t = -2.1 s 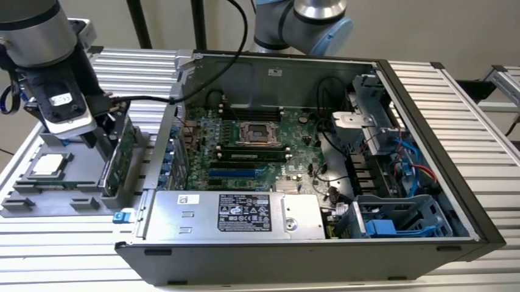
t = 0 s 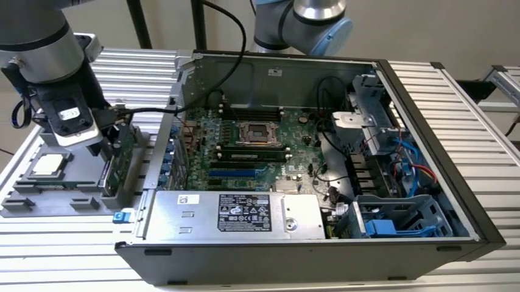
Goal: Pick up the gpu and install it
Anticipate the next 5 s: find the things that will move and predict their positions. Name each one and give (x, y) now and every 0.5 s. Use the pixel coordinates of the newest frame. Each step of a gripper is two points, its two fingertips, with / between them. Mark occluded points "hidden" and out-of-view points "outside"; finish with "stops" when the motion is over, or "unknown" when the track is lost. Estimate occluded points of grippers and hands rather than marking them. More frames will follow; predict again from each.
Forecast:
gripper: (132, 150)/(81, 149) (133, 152)/(82, 150) (134, 153)/(83, 152) (134, 154)/(84, 153) (135, 156)/(85, 155) (136, 158)/(86, 157) (136, 159)/(87, 159) stops

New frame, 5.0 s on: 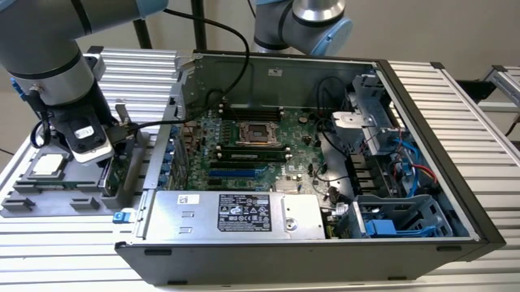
gripper: (137, 160)/(88, 161) (115, 165)/(115, 165) (115, 165)/(115, 165) (115, 165)/(115, 165) (115, 165)/(115, 165) (115, 165)/(115, 165) (115, 164)/(115, 164) stops

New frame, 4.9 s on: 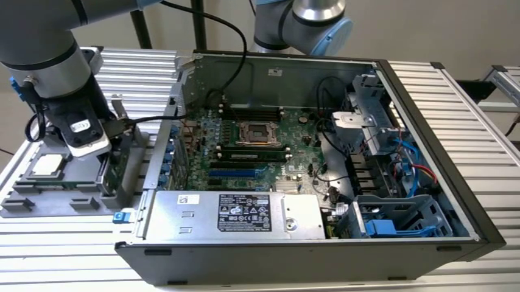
green graphics card: (115, 154) (115, 153) (114, 152) (113, 150) (112, 149) (112, 149) stops
gripper: (113, 161)/(113, 161) (112, 159)/(112, 159) (111, 158)/(111, 158) (111, 156)/(111, 156) (110, 156)/(110, 156) (110, 155)/(110, 155) (109, 154)/(109, 154) stops

